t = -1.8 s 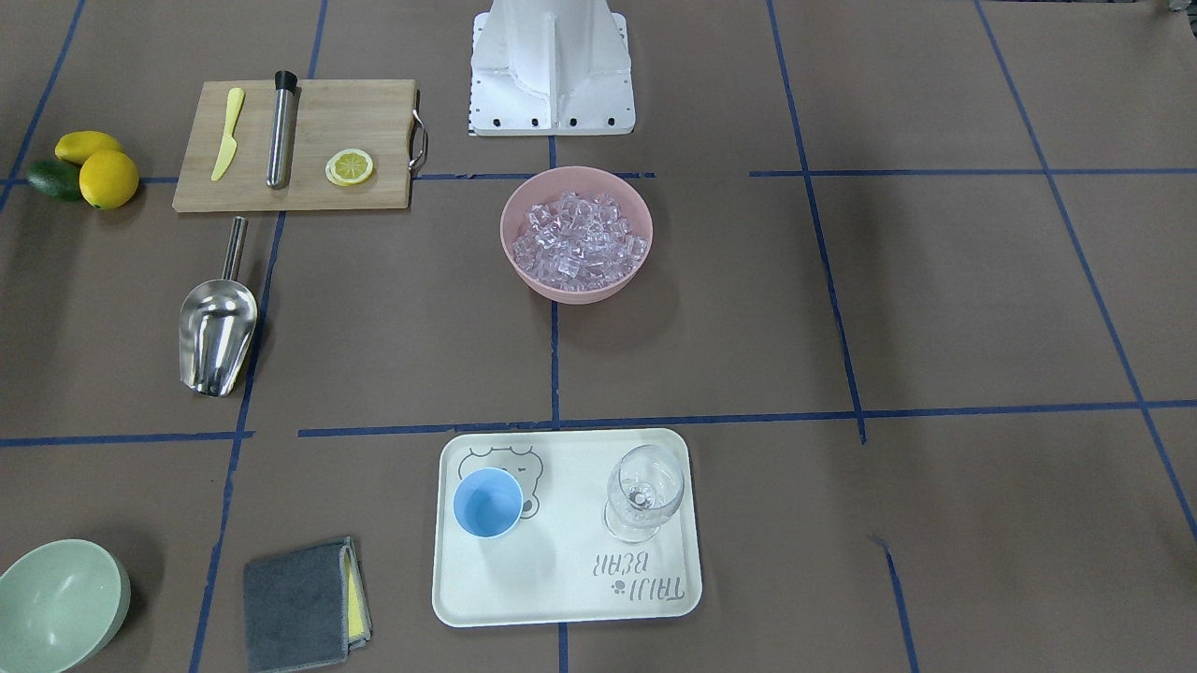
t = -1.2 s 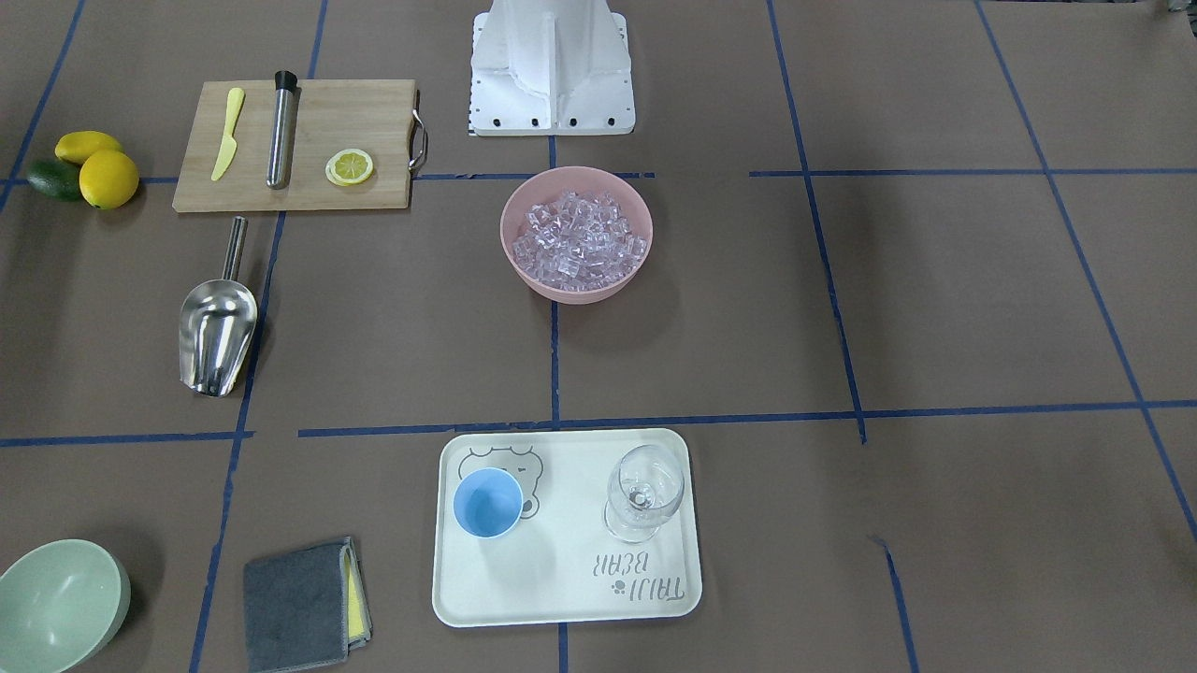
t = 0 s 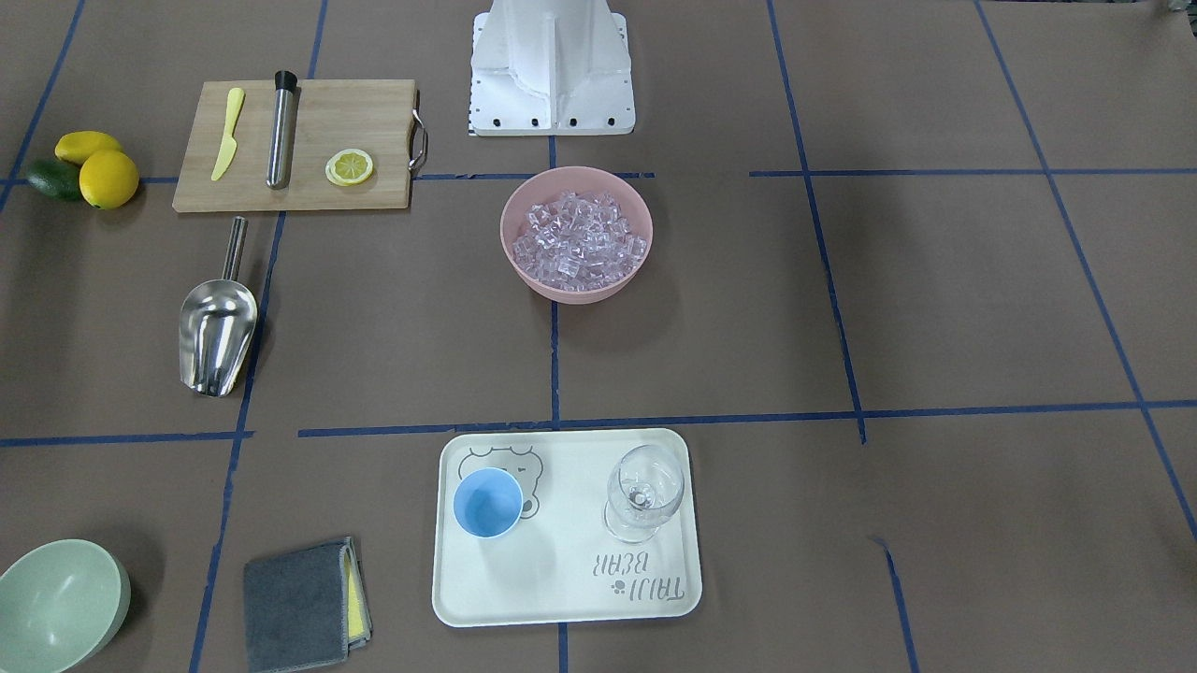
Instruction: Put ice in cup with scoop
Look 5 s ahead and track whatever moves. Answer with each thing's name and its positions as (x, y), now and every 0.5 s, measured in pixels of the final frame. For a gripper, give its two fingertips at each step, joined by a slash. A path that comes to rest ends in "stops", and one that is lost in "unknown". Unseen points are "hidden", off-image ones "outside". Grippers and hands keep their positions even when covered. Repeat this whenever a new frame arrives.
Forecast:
robot's left gripper: outside outside outside/(1188, 300) (1150, 351)/(1072, 304) (930, 351)/(879, 296) (759, 321)/(728, 267) (669, 284)/(656, 232) (656, 282)/(651, 232) (649, 280)/(644, 231) stops
robot's right gripper: outside outside outside outside outside outside outside outside (35, 291)/outside (160, 255)/(87, 261) (209, 235)/(137, 238)

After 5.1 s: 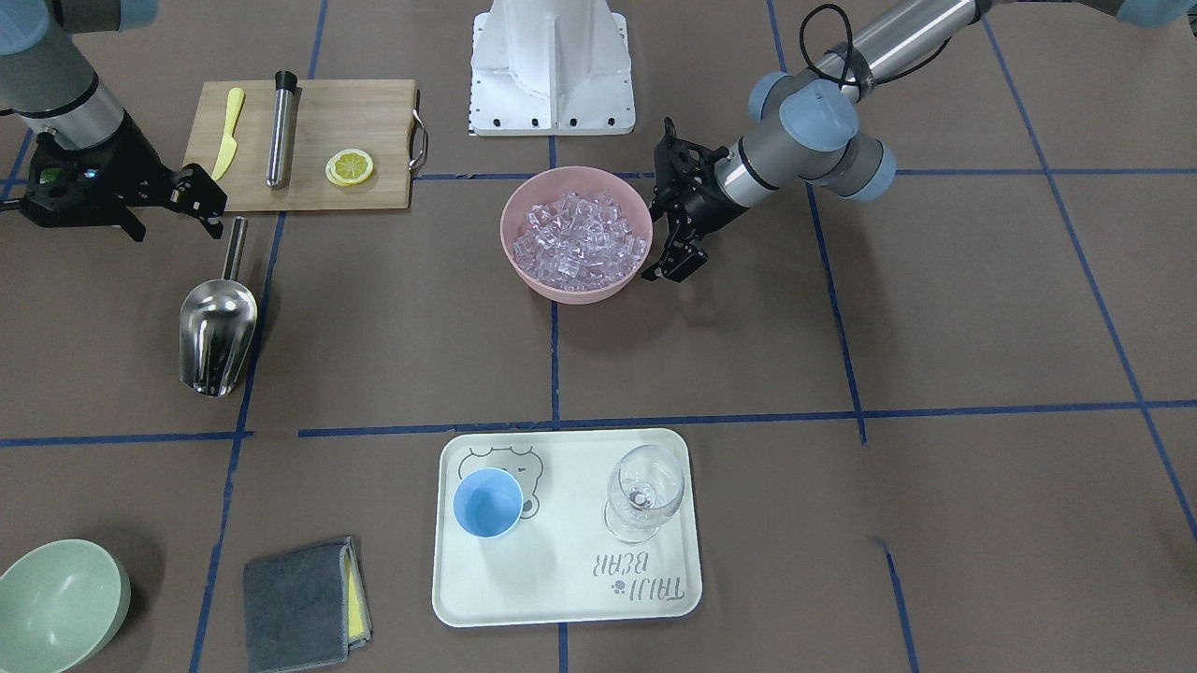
metal ice scoop: (219, 325) (219, 325) (219, 325) (223, 319) (227, 311) (234, 302) (301, 282) (368, 261) (404, 225) (434, 185) (468, 173)
robot's right gripper: (216, 235)/(143, 237) (248, 229)/(180, 232) (260, 244)/(198, 249) (258, 249)/(230, 252) (254, 245)/(239, 247) (250, 222)/(233, 223) (288, 202)/(269, 205) (314, 186)/(298, 196) (326, 163)/(311, 174) (360, 112)/(346, 123) (401, 82)/(386, 91)

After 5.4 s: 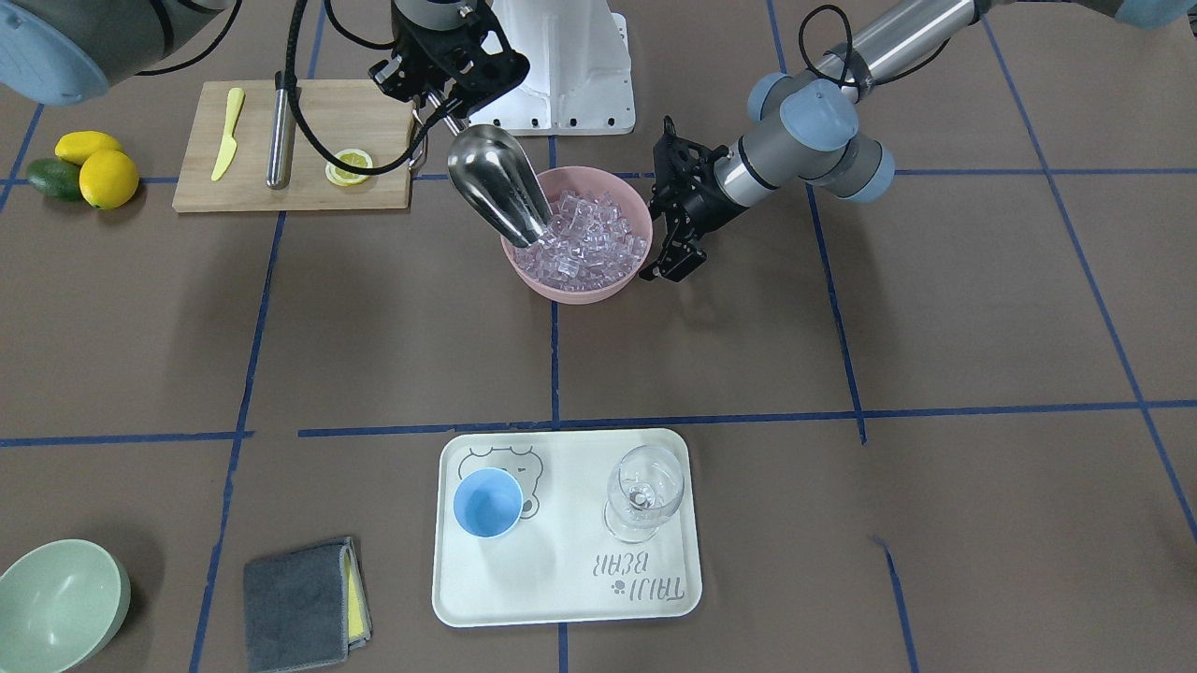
metal ice scoop: (496, 178) (503, 174) (511, 170) (514, 169) (514, 171) (523, 179) (538, 190) (550, 203) (550, 213) (548, 222) (546, 223)
clear ice cube: (632, 249) (632, 249) (632, 249) (632, 249) (632, 249) (632, 249) (632, 249) (637, 250) (635, 277) (632, 309) (632, 312)
robot's right gripper: (434, 93)/(420, 101) (448, 95)/(435, 104) (438, 79)/(426, 88) (452, 84)/(441, 93) (451, 91)/(440, 101) (451, 94)/(441, 104) (465, 119)/(456, 129) (477, 143)/(467, 153) (480, 169)/(471, 179) (473, 188)/(465, 199) (469, 195)/(461, 205)

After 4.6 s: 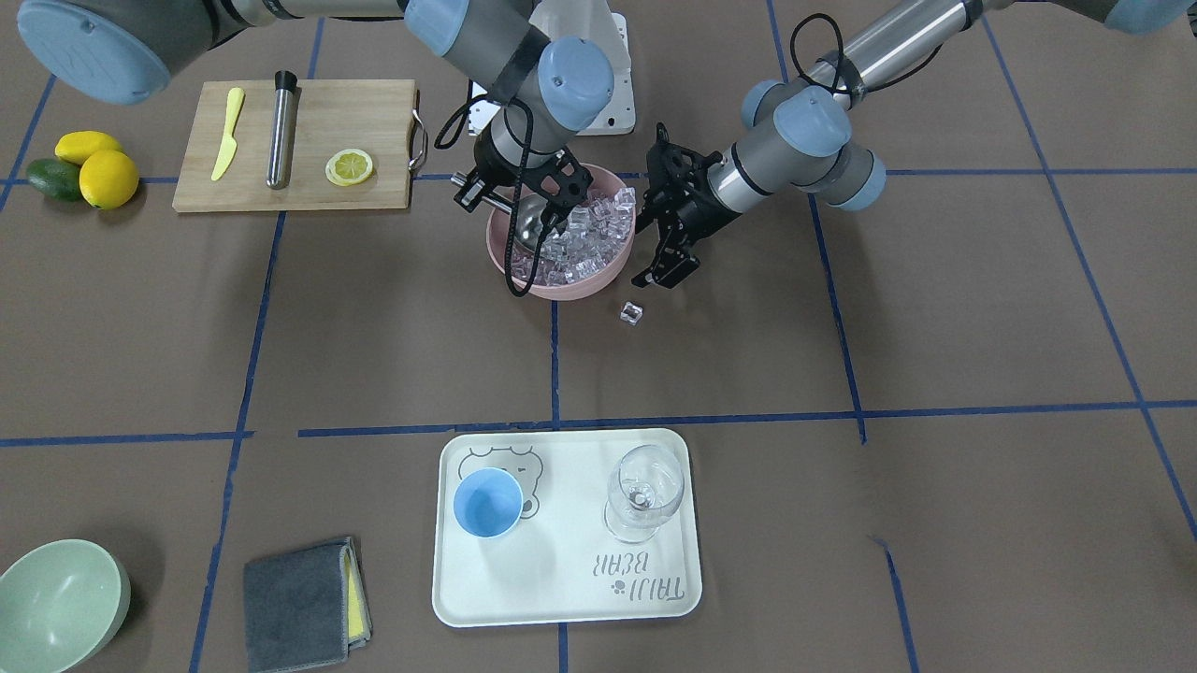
metal ice scoop: (548, 222) (546, 223) (544, 224) (547, 220) (544, 219) (541, 212) (538, 201) (537, 195) (535, 203) (528, 215) (507, 264)
robot's right gripper: (472, 190)/(464, 200) (469, 195)/(461, 205) (465, 186)/(457, 197) (472, 177)/(464, 188) (469, 163)/(460, 174) (467, 163)/(457, 174) (462, 149)/(452, 160) (459, 134)/(449, 145) (459, 145)/(449, 156) (458, 153)/(447, 164) (435, 173)/(420, 184)

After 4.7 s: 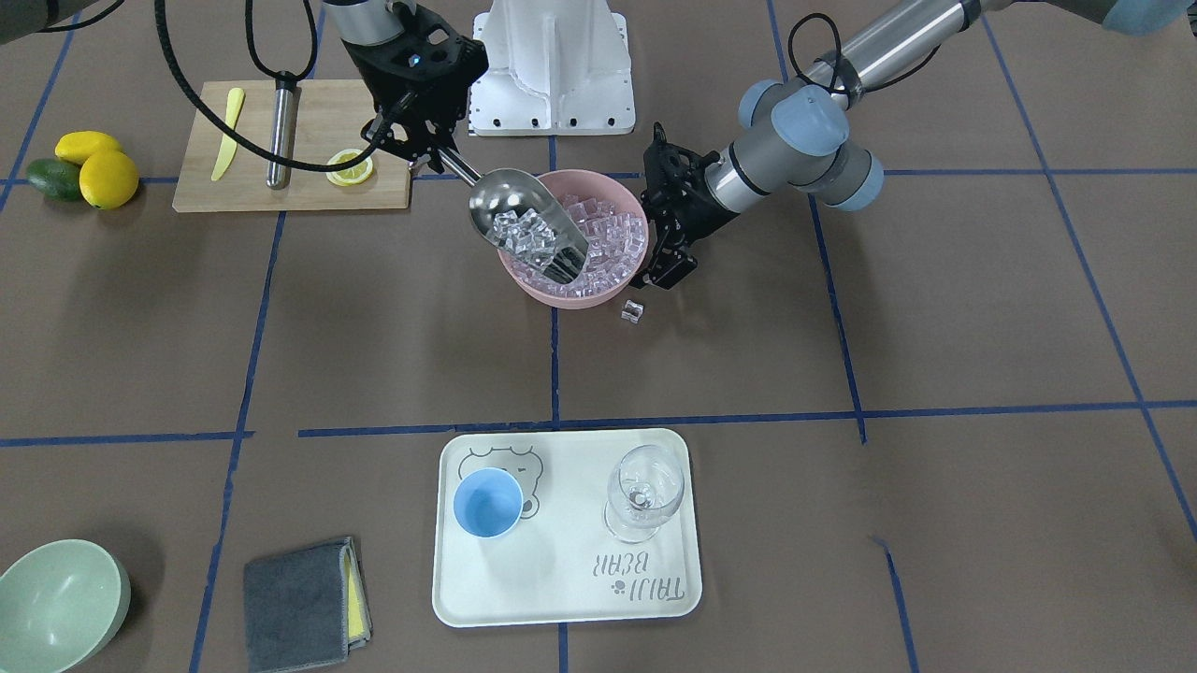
metal ice scoop: (524, 221) (497, 291) (469, 362) (451, 415) (457, 413) (464, 411) (460, 401) (455, 398) (449, 396) (391, 367) (334, 341)
robot's left gripper: (632, 286)/(625, 236) (631, 286)/(625, 236) (631, 286)/(624, 236) (631, 286)/(625, 236) (631, 287)/(624, 237) (631, 287)/(624, 237) (631, 287)/(624, 237) (630, 287)/(624, 237) (632, 290)/(625, 240) (673, 322)/(658, 268) (768, 366)/(740, 308)
robot's right gripper: (452, 159)/(440, 170) (424, 183)/(408, 193) (420, 250)/(401, 258) (426, 312)/(406, 318) (424, 309)/(405, 315) (435, 299)/(416, 305) (431, 287)/(411, 294) (429, 287)/(409, 294) (418, 280)/(398, 287) (357, 250)/(336, 257) (309, 226)/(288, 233)

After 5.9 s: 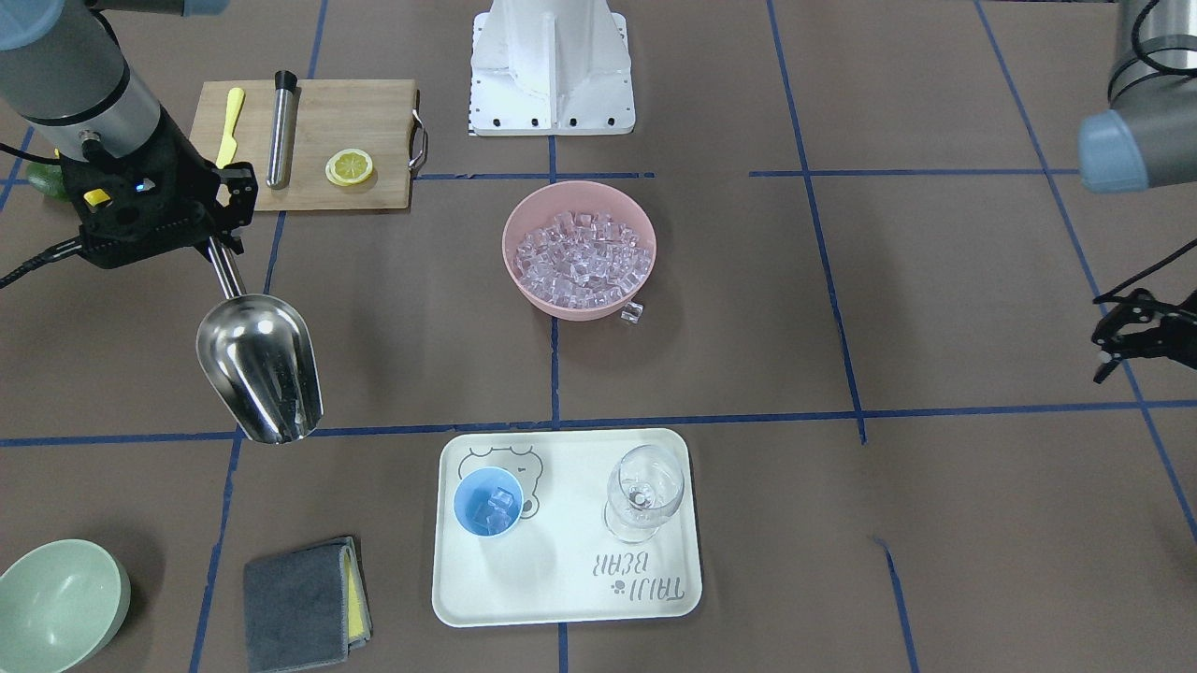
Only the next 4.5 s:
metal ice scoop: (258, 359) (199, 350) (171, 338) (147, 326) (129, 332) (161, 330) (199, 327) (203, 322) stops
robot's left gripper: outside/(1108, 376) outside outside outside stops
robot's right gripper: (237, 248)/(216, 255) (186, 240)/(166, 245) (157, 222)/(136, 226) (143, 220)/(123, 224) (139, 228)/(119, 231) (178, 243)/(160, 245) (222, 241)/(205, 242) (232, 238)/(216, 239) (225, 237)/(210, 238) (236, 242)/(221, 242)

